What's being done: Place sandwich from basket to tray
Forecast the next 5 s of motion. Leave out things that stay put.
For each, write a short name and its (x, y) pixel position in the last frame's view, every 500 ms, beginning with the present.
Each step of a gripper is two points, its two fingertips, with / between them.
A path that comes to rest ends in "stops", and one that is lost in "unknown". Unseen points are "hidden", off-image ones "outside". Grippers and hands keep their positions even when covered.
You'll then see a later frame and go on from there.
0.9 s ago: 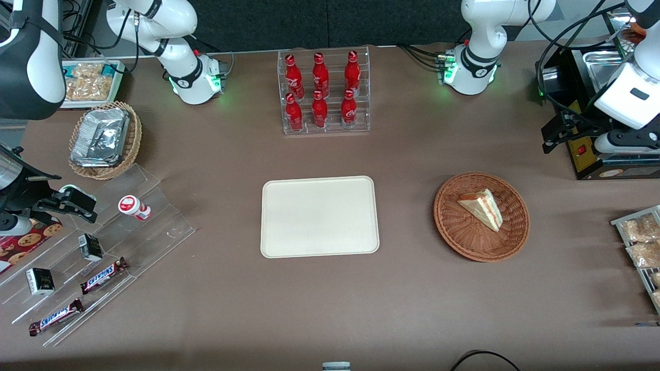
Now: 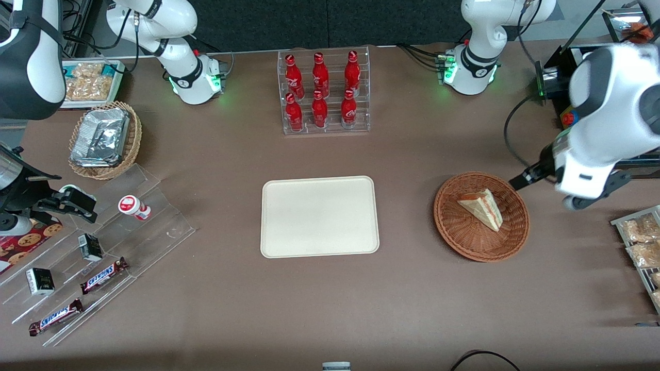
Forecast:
triangular sandwich: (483, 209) (483, 209) (483, 209) (483, 209) (479, 209) (465, 209) (423, 205) (363, 204) (332, 210) (321, 214) (320, 214)
gripper: (513, 185)/(543, 167) (495, 202)/(515, 181) (484, 203)/(502, 182) (478, 210)/(494, 190) (474, 210)/(486, 196) (476, 210)/(482, 203) (416, 194)/(421, 189) (347, 187)/(352, 185) (324, 204)/(332, 203) (318, 207)/(326, 207) (310, 209)/(330, 208)

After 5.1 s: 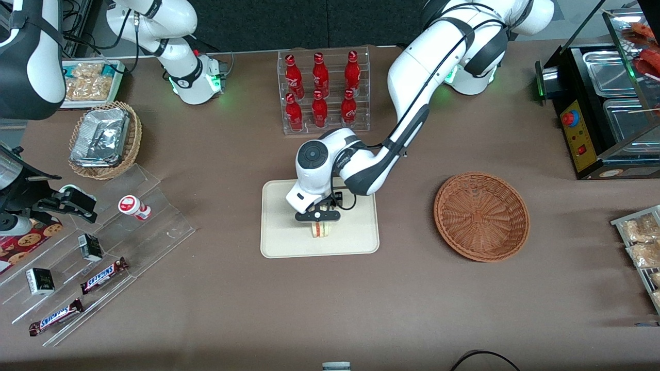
gripper: (308, 209)/(331, 208) (307, 217)/(336, 215) (343, 218)/(374, 215) (419, 206)/(451, 204) (485, 177)/(519, 174) (520, 148)/(559, 146) (541, 145)/(583, 144) (546, 147)/(591, 146) (545, 157)/(589, 156) (545, 157)/(589, 156) (551, 156)/(596, 155)

